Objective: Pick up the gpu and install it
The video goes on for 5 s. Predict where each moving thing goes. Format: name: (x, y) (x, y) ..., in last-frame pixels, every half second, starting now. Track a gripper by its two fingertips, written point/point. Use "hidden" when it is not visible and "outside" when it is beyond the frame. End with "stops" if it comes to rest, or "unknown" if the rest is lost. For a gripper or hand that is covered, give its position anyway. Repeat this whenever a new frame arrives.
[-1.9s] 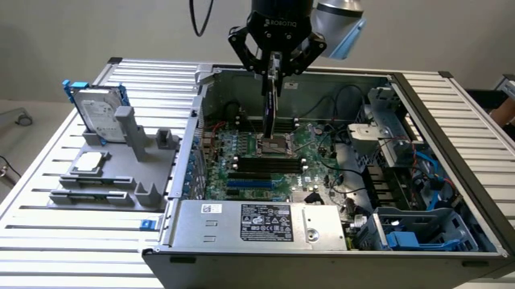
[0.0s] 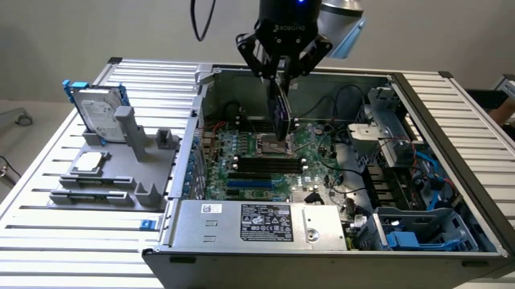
gripper: (280, 94)/(270, 95) (280, 96)/(270, 97) (280, 97)/(270, 99) (279, 98)/(270, 100) (279, 99)/(271, 102) (279, 100)/(271, 103) (278, 101)/(271, 105) (278, 102)/(272, 106) (278, 103)/(272, 108) stops

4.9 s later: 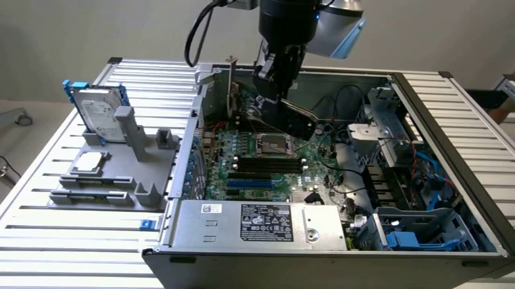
graphics card: (270, 109) (270, 111) (271, 112) (271, 113) (271, 114) (271, 116) (271, 117) (270, 121) (268, 125) (266, 130) (264, 135)
gripper: (277, 105)/(273, 110) (277, 106)/(274, 111) (278, 107)/(275, 112) (278, 107)/(276, 113) (278, 108)/(277, 114) (277, 109)/(277, 116) (277, 111)/(278, 118) (276, 116)/(277, 122) (274, 119)/(275, 125) (272, 124)/(273, 131) (269, 130)/(270, 136)

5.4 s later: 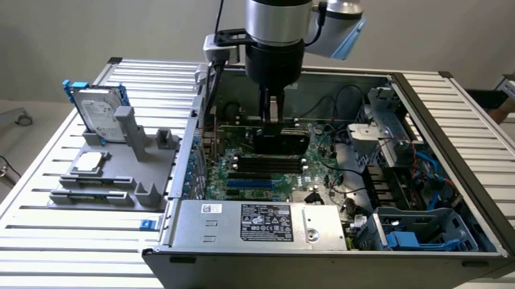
graphics card: (262, 140) (258, 145) (255, 149) (253, 153) (251, 154) (250, 155) (250, 156) (249, 157) (249, 158) stops
gripper: (267, 134)/(268, 141) (264, 139)/(265, 146) (261, 143)/(262, 151) (258, 147)/(259, 154) (256, 148)/(257, 155) (256, 149)/(256, 156) (256, 150)/(256, 157) (255, 151)/(256, 158) (255, 152)/(255, 160) stops

